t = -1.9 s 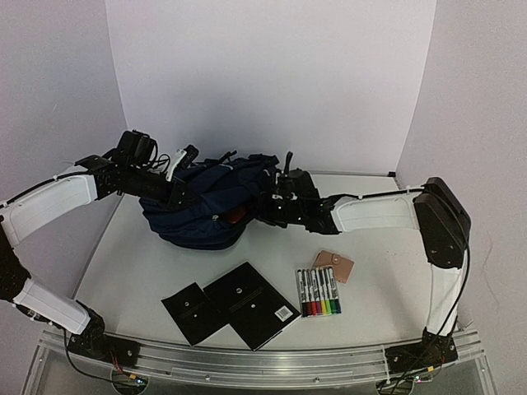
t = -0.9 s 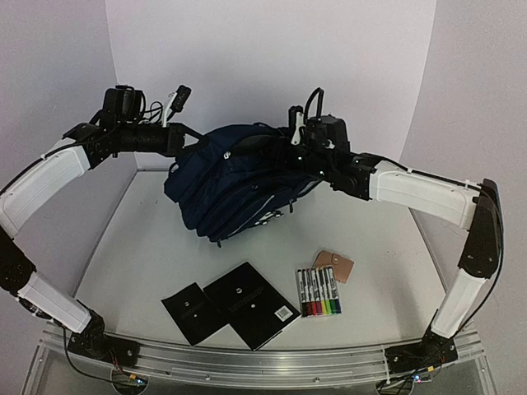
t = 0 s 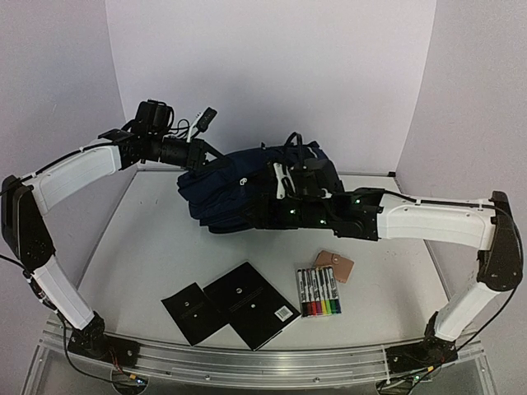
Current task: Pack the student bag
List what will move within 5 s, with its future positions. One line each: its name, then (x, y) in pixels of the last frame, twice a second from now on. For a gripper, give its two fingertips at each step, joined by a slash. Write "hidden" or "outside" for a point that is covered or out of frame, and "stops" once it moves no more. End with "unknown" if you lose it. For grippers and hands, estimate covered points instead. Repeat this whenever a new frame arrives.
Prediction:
navy backpack: (255, 186) (252, 186) (253, 189) (254, 196) (258, 201) stops
robot's left gripper: (228, 162)/(228, 162) (229, 163)/(229, 163) (229, 165)/(229, 165) (212, 176)/(226, 173) (180, 224)/(198, 205) (200, 214)/(201, 212) (197, 203)/(197, 201) (193, 203)/(198, 198) (185, 230)/(200, 214) (188, 234)/(200, 217) (195, 235)/(204, 223)
robot's right gripper: (240, 212)/(254, 213) (239, 194)/(254, 197) (241, 192)/(248, 193) (248, 212)/(249, 212) (247, 233)/(248, 233) (247, 237)/(248, 237) (256, 238)/(257, 238) (256, 239)/(256, 240) (253, 256)/(268, 256) (248, 266)/(262, 263) (248, 261)/(258, 259)

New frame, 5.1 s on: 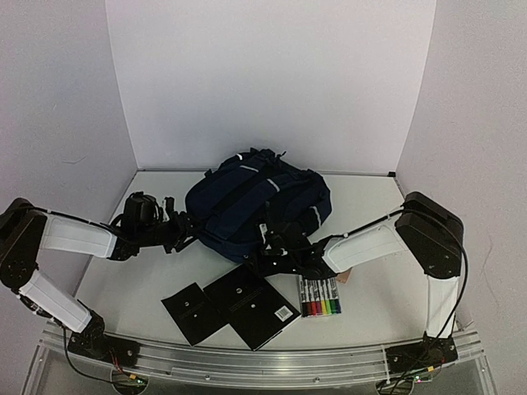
navy backpack: (258, 204) (257, 204) (251, 204) (242, 203) (240, 200) (240, 194) (240, 188) (261, 174) (285, 159) (296, 171) (259, 190)
robot's left gripper: (197, 234)/(204, 225) (202, 228)/(203, 227) (187, 221)/(188, 220) (180, 220)/(181, 219) (192, 183)/(193, 182) (206, 162)/(207, 161) (195, 154)/(205, 148) (143, 112)/(159, 104) (163, 149)/(183, 139) (190, 167)/(205, 155) (188, 211)/(202, 197)
robot's right gripper: (247, 262)/(256, 260) (244, 256)/(245, 256) (262, 254)/(262, 254) (285, 240)/(285, 240) (262, 225)/(290, 214) (222, 204)/(252, 181) (222, 178)/(224, 177) (234, 131)/(236, 131) (311, 120)/(312, 121) (334, 147)/(335, 148) (295, 204)/(299, 207)

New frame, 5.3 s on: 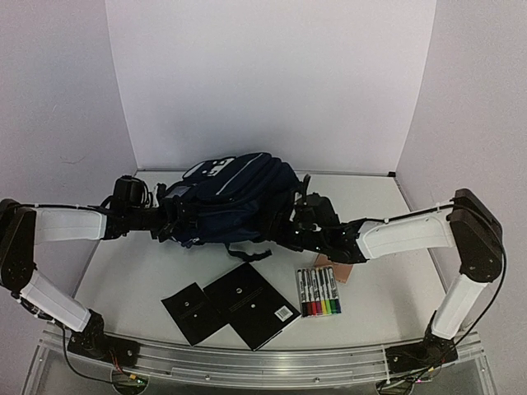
navy backpack: (233, 201) (233, 202) (234, 201) (237, 204) (241, 212) (240, 212) (241, 214) (241, 214) (241, 214) (241, 214) (248, 213)
robot's left gripper: (182, 227)/(197, 211) (165, 234)/(181, 211) (171, 240)/(181, 224) (184, 199)/(191, 190) (152, 183)/(164, 167) (189, 206)/(198, 191) (181, 181)/(192, 167) (148, 206)/(163, 188) (150, 245)/(161, 224) (163, 244)/(173, 223) (179, 233)/(180, 231)
robot's right gripper: (259, 222)/(276, 230) (313, 197)/(338, 209) (277, 175)/(292, 179) (236, 230)/(246, 228) (273, 179)/(293, 181) (259, 222)/(274, 224) (229, 235)/(247, 234) (279, 210)/(291, 209) (273, 240)/(281, 238) (268, 230)/(274, 230) (271, 228)/(271, 228)

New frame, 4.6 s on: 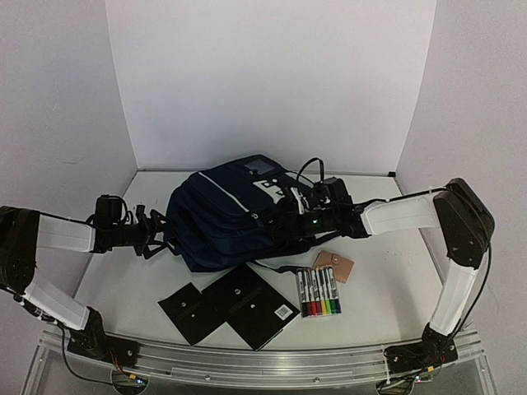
navy backpack: (241, 214) (249, 213) (257, 211) (268, 210) stops
robot's left gripper: (165, 244)/(176, 223) (181, 232)/(182, 231) (195, 223)/(196, 221) (211, 223)/(213, 222) (188, 220)/(206, 214) (224, 223)/(245, 229) (227, 224)/(233, 225) (230, 222)/(230, 222) (222, 219)/(239, 226) (221, 222)/(235, 229) (232, 220)/(240, 225)
robot's right gripper: (268, 230)/(274, 230) (271, 228)/(271, 228) (258, 227)/(258, 227) (232, 226)/(233, 226) (235, 195)/(254, 197) (266, 190)/(288, 193) (267, 202)/(288, 204) (262, 211)/(282, 203) stops

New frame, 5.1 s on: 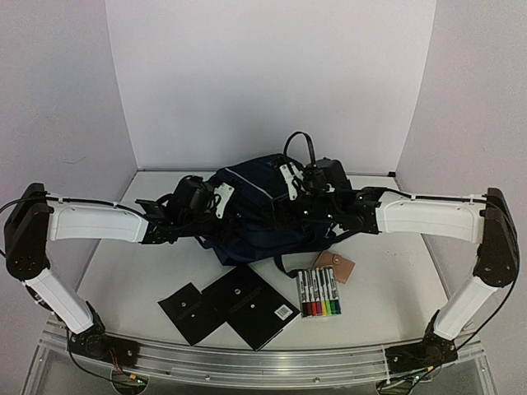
navy backpack: (268, 210) (267, 209) (267, 208) (267, 208) (269, 213) (270, 215) (270, 216) (271, 217) (272, 220) (273, 222) (280, 217)
robot's left gripper: (235, 222)/(238, 224) (234, 217)/(236, 219) (229, 214)/(232, 215) (211, 200)/(214, 201) (210, 195)/(213, 196) (216, 207)/(218, 207) (214, 207)/(216, 208) (213, 206)/(215, 207) (218, 192)/(220, 192) (236, 183)/(236, 183) (235, 174)/(243, 175)
robot's right gripper: (259, 212)/(281, 201) (250, 223)/(269, 205) (252, 213)/(261, 206) (263, 212)/(264, 212) (272, 224)/(283, 215) (234, 201)/(264, 185) (232, 208)/(261, 190) (243, 200)/(248, 197) (254, 197)/(256, 196) (259, 192)/(260, 191) (272, 184)/(273, 183)

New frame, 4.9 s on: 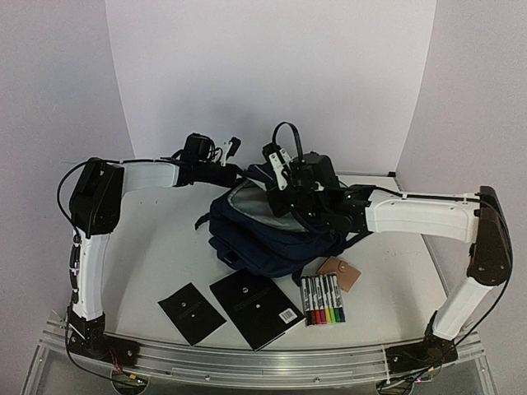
navy backpack: (278, 219) (287, 212) (302, 203) stops
robot's left gripper: (244, 178)/(247, 178) (188, 174)/(208, 170) (194, 236)/(213, 226) (205, 275)/(222, 263) (205, 286)/(220, 276) (209, 289)/(223, 279) (214, 285)/(224, 277) (222, 273)/(230, 266) (229, 277)/(236, 271) (240, 266)/(241, 265) (244, 265)/(244, 264)
robot's right gripper: (269, 185)/(271, 185) (276, 169)/(278, 169) (268, 172)/(296, 167) (269, 209)/(292, 203) (272, 265)/(290, 262) (268, 275)/(284, 274) (265, 275)/(280, 275) (265, 275)/(279, 276) (264, 273)/(277, 276) (265, 273)/(278, 277) (272, 271)/(285, 277)

